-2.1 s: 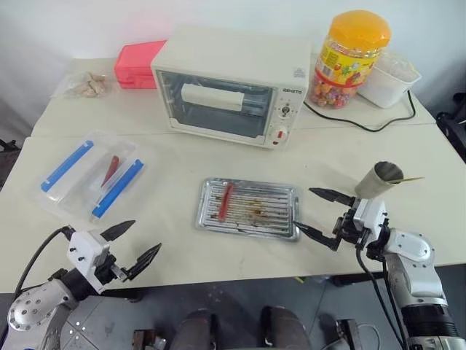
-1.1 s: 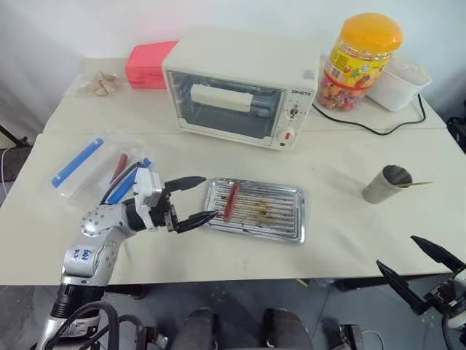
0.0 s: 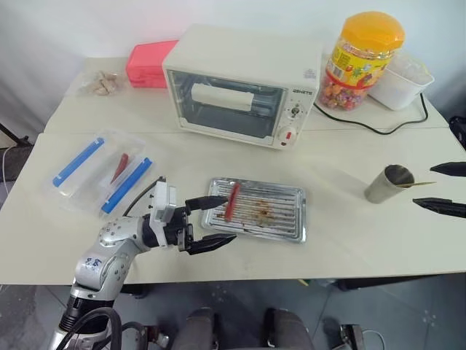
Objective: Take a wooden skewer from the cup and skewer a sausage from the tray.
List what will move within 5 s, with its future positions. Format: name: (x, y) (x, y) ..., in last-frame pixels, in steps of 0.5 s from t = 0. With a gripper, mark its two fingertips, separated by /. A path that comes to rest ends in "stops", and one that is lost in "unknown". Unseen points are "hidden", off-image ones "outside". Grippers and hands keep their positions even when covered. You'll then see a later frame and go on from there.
wooden skewer: (405, 185) (405, 185) (405, 185) (402, 183) (361, 187) (310, 191) (259, 195) (255, 202) (252, 208) (224, 206) (167, 198)
left gripper: (229, 199)/(237, 236) (225, 201)/(234, 237) (223, 201)/(232, 237) (221, 201)/(232, 236) (224, 198)/(234, 233) (228, 194)/(236, 228) (232, 190)/(239, 223) (236, 197)/(240, 220) (240, 207)/(242, 216) (213, 208)/(213, 213) (162, 201)/(163, 204)
right gripper: (430, 169)/(412, 200) (411, 176)/(404, 190) (412, 176)/(406, 191) (409, 179)/(409, 182) (373, 181)/(373, 184) (327, 184)/(328, 188) (282, 187)/(282, 192) (277, 194)/(277, 198) (272, 199)/(272, 204) (301, 202)/(298, 219) (341, 207)/(333, 241)

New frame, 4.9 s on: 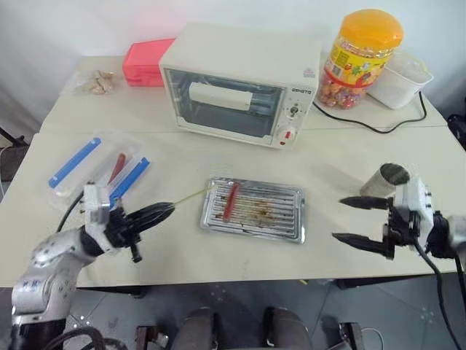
wooden skewer: (185, 200) (166, 199) (164, 201) (161, 199) (162, 197) (163, 199) (180, 205) (206, 214) (233, 222) (240, 225) (242, 224)
red sausage: (231, 202) (230, 203) (227, 203) (223, 203) (226, 202) (228, 205) (245, 207) (273, 209) (294, 214) stops
left gripper: (174, 203)/(175, 208) (160, 202)/(162, 206) (159, 204)/(160, 208) (157, 202)/(158, 206) (158, 200)/(160, 204) (160, 202)/(161, 205) (173, 207)/(175, 211) (194, 216)/(195, 220) (218, 223)/(218, 228) (224, 225)/(225, 229) (226, 224)/(227, 229)
right gripper: (339, 201)/(332, 234) (297, 201)/(293, 235) (242, 193)/(243, 227) (219, 192)/(228, 224) (222, 193)/(232, 218) (226, 198)/(232, 210) (244, 201)/(249, 210) (273, 203)/(276, 212) (294, 209)/(296, 217) (293, 210)/(294, 219) (296, 212)/(298, 221)

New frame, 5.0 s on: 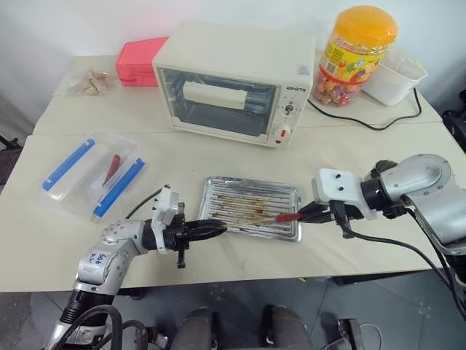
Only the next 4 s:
wooden skewer: (242, 224) (243, 225) (247, 225) (252, 220) (257, 221) (198, 207) (57, 163) (71, 171) (90, 189)
red sausage: (296, 217) (296, 217) (288, 218) (278, 216) (279, 219) (222, 197) (76, 136) (91, 153) (104, 163)
left gripper: (226, 224)/(227, 229) (227, 225)/(228, 229) (231, 225)/(232, 229) (236, 220)/(237, 225) (241, 221)/(242, 226) (185, 212)/(186, 216) (51, 174)/(54, 176) (65, 178)/(68, 180) (55, 164)/(78, 171)
right gripper: (296, 212)/(298, 221) (297, 213)/(299, 222) (288, 214)/(290, 223) (278, 211)/(280, 221) (269, 212)/(271, 229) (295, 200)/(296, 238) (305, 184)/(299, 228) (301, 175)/(287, 219) (297, 184)/(284, 228)

